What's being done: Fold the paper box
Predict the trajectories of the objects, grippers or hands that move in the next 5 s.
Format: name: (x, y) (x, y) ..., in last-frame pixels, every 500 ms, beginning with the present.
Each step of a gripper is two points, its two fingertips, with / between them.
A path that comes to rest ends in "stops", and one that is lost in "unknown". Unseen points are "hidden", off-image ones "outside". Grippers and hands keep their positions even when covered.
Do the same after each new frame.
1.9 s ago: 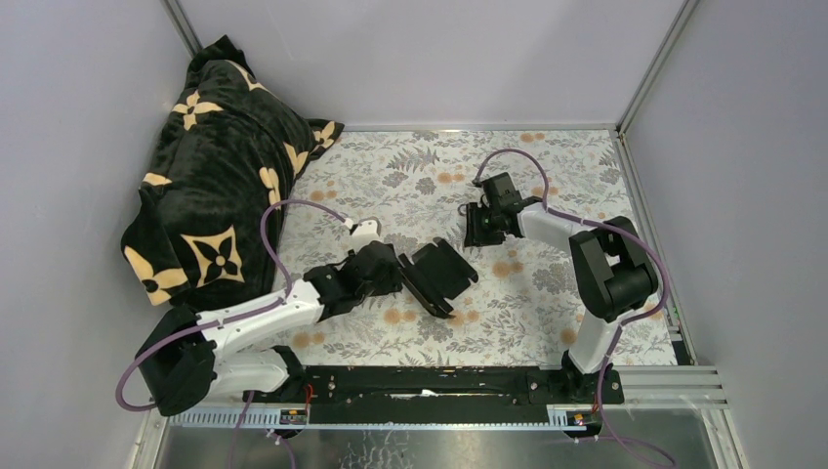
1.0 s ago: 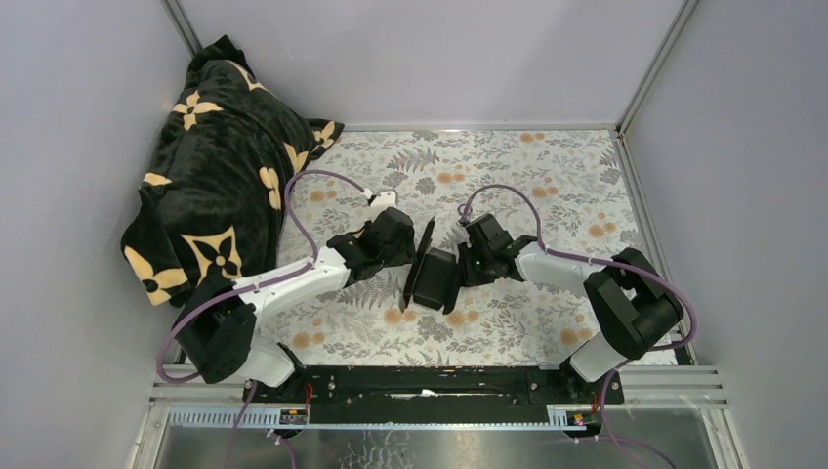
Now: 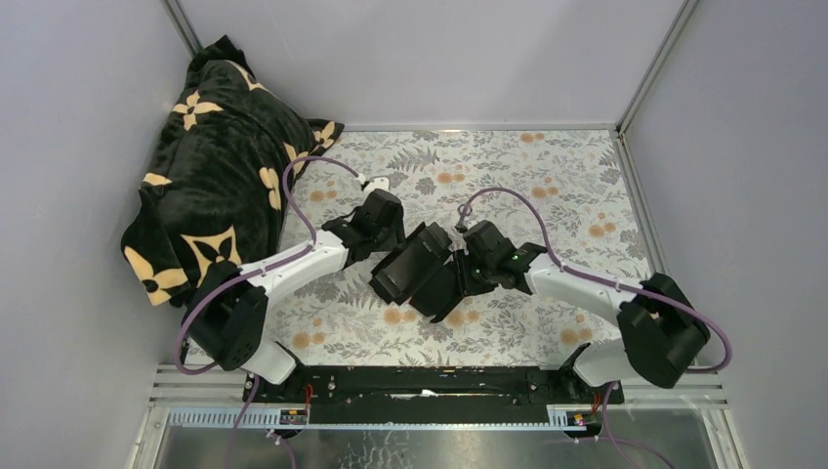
black paper box: (419, 272) (422, 272) (413, 270) (409, 271) (408, 271) (407, 271) (406, 271) (404, 270) stops
robot's left gripper: (383, 238)/(401, 236) (370, 220)/(387, 216) (383, 231)/(398, 228) (379, 243)/(393, 240) (378, 242)/(392, 238) (376, 247)/(391, 243) (376, 248)/(391, 244) (376, 248)/(392, 244) (375, 252)/(390, 248) (366, 244)/(382, 238) (349, 244)/(363, 237)
robot's right gripper: (455, 292)/(465, 290) (447, 289)/(455, 287) (440, 282)/(446, 281) (433, 279)/(439, 278) stops

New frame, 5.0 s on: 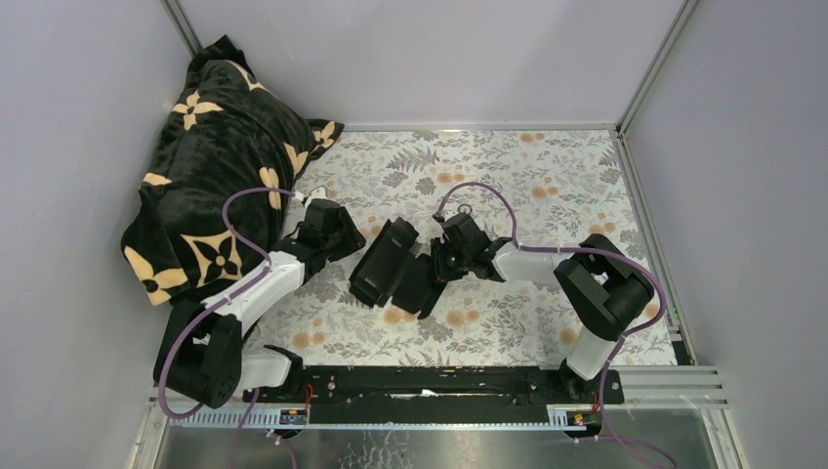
robot's left gripper: (349, 245)/(363, 238) (354, 248)/(366, 242) (359, 246)/(371, 240) (360, 244)/(371, 239) (361, 245)/(373, 239) (362, 249)/(374, 244) (363, 247)/(375, 242) (366, 249)/(378, 243) (372, 252)/(385, 248) (378, 256)/(391, 252) (379, 254)/(392, 250)

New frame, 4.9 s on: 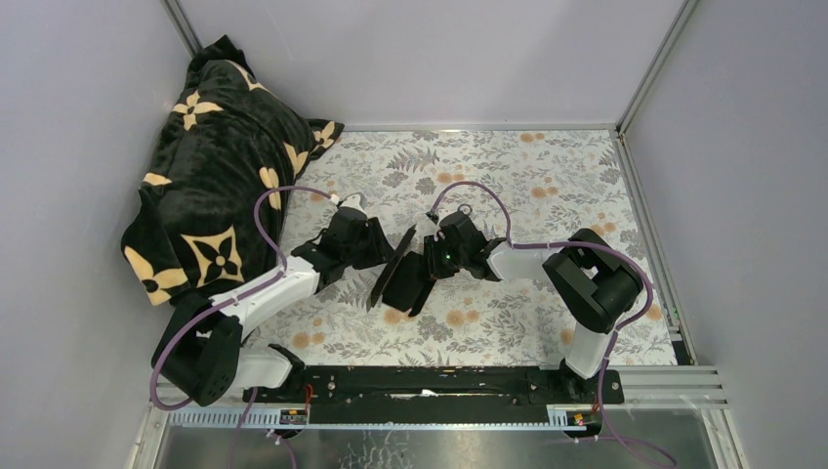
robot's left gripper: (379, 254)/(393, 251) (377, 253)/(390, 249) (371, 255)/(385, 252) (364, 257)/(379, 254) (361, 250)/(377, 246) (365, 250)/(379, 245) (365, 251)/(380, 246) (367, 250)/(382, 246) (371, 250)/(382, 247) stops

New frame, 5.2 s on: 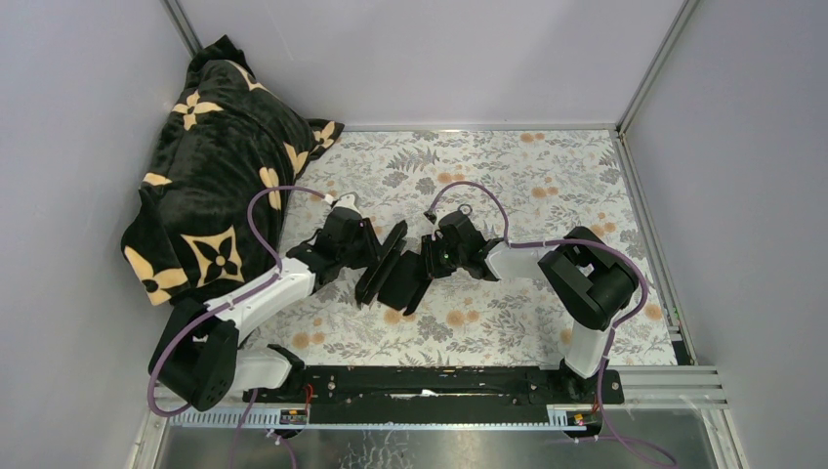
robot's right gripper: (416, 276)/(420, 275) (417, 275)/(420, 275) (427, 286)/(433, 285) (430, 289)/(437, 287) (420, 283)/(426, 282) (420, 283)/(426, 282) (424, 279)/(432, 278) (435, 244)/(443, 243) (425, 225)/(429, 225) (422, 234)/(425, 234) (416, 227)/(419, 227)

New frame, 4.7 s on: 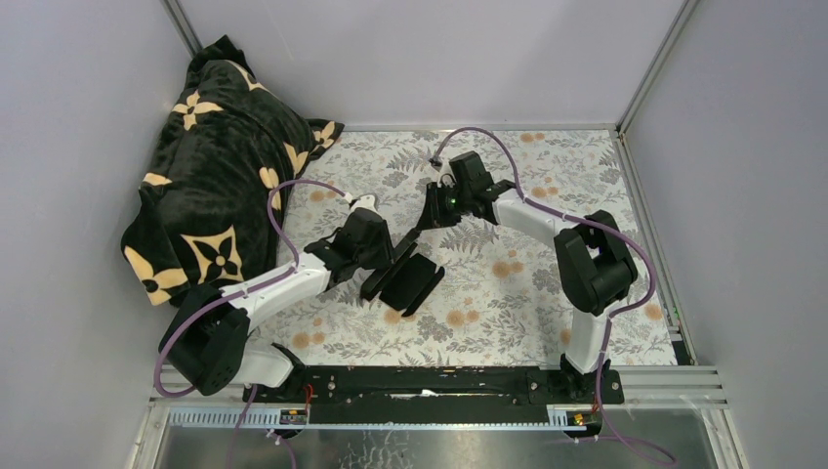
robot's right gripper: (418, 227)/(420, 227) (412, 231)/(415, 231) (410, 233)/(413, 233) (410, 234)/(413, 233) (410, 235)/(412, 235) (409, 249)/(411, 248) (408, 252)/(412, 252) (413, 240)/(418, 240) (411, 228)/(415, 228) (408, 232)/(413, 232) (407, 232)/(410, 233)

